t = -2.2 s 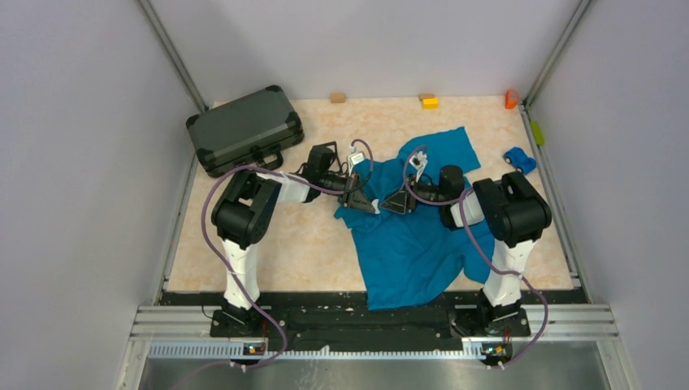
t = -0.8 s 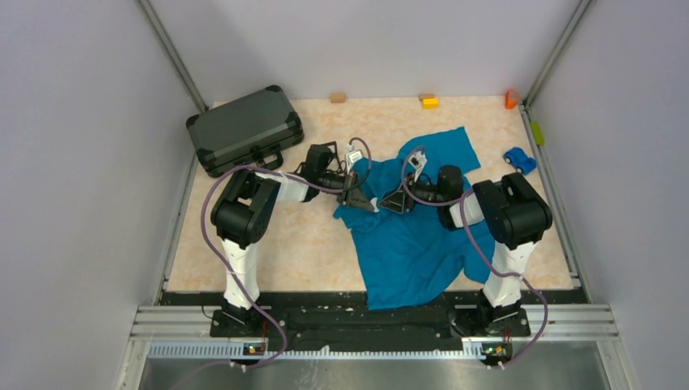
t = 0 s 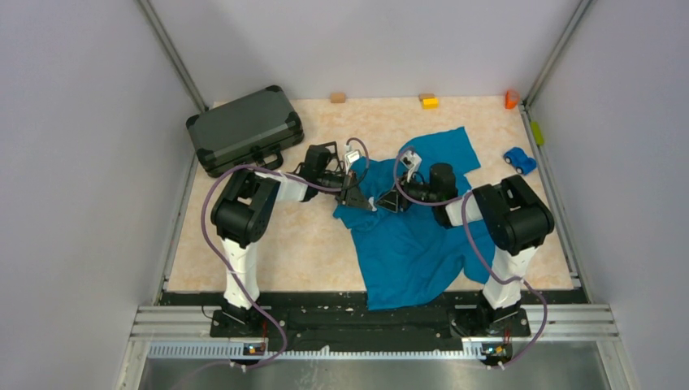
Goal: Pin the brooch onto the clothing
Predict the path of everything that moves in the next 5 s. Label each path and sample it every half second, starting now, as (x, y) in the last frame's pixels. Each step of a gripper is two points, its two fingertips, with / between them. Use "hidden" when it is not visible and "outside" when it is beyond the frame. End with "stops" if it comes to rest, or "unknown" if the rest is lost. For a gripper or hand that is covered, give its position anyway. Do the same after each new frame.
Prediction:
robot's left gripper: (373, 208)/(373, 208) (372, 206)/(372, 206) (372, 207)/(372, 207) (371, 207)/(371, 207) (371, 207)/(371, 207) (371, 207)/(371, 207) (372, 207)/(372, 207) (364, 190)/(372, 196) (334, 207)/(350, 206) (340, 212)/(344, 212) (331, 192)/(331, 192)
robot's right gripper: (374, 202)/(378, 199) (372, 200)/(376, 197) (371, 200)/(375, 198) (370, 201)/(374, 199) (372, 201)/(376, 199) (373, 199)/(379, 197) (377, 195)/(386, 192) (392, 191)/(405, 188) (409, 214)/(427, 212) (416, 217)/(436, 218) (439, 217)/(463, 224)

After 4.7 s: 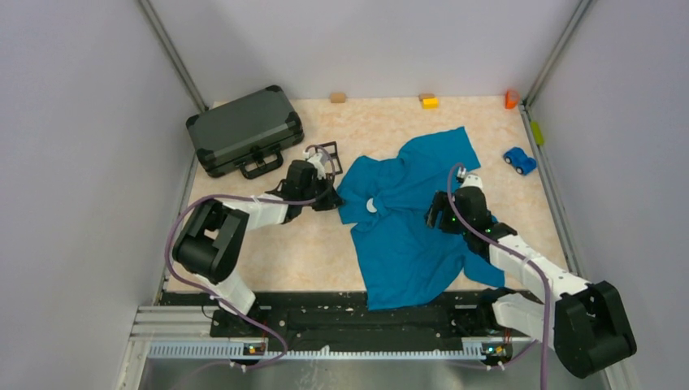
round brooch: (372, 205) (363, 197) (360, 196) (359, 195) hidden hidden hidden hidden hidden (368, 198) hidden
robot's left gripper: (343, 203)/(343, 203) (316, 184)/(316, 184) (304, 187)/(310, 185) (331, 192)/(343, 192) (364, 222)/(373, 223) (375, 235)/(381, 236) (378, 241)/(384, 242) (374, 226)/(387, 227) (335, 193)/(348, 191) (332, 196)/(339, 194) (323, 196)/(329, 193)
robot's right gripper: (427, 216)/(448, 219) (449, 216)/(473, 226) (458, 217)/(481, 228) (397, 172)/(420, 171) (361, 167)/(377, 164) (359, 159)/(372, 155) (353, 148)/(367, 143) (348, 151)/(368, 142) (365, 170)/(387, 163) (356, 237)/(370, 230) (348, 256)/(358, 249)

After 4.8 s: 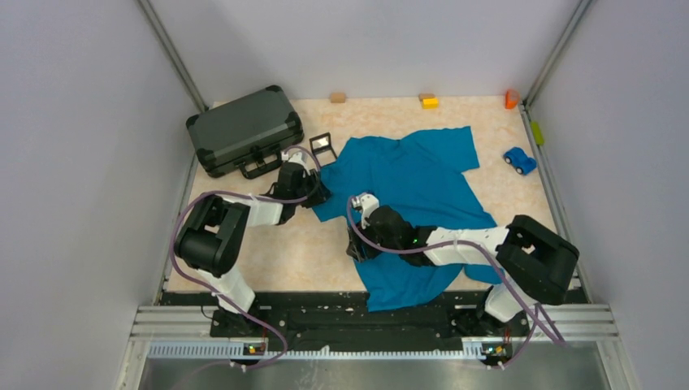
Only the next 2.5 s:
round brooch: hidden (362, 196) (353, 201) stops
robot's left gripper: (325, 196)/(331, 194) (319, 195)/(325, 192) (310, 197)/(316, 195) (297, 201)/(314, 195) (277, 194)/(298, 186) (234, 183)/(258, 172)
robot's right gripper: (347, 251)/(359, 243) (351, 254)/(353, 252) (347, 260)/(347, 260) (338, 260)/(355, 246) (392, 207)/(416, 203) (455, 177)/(483, 181)

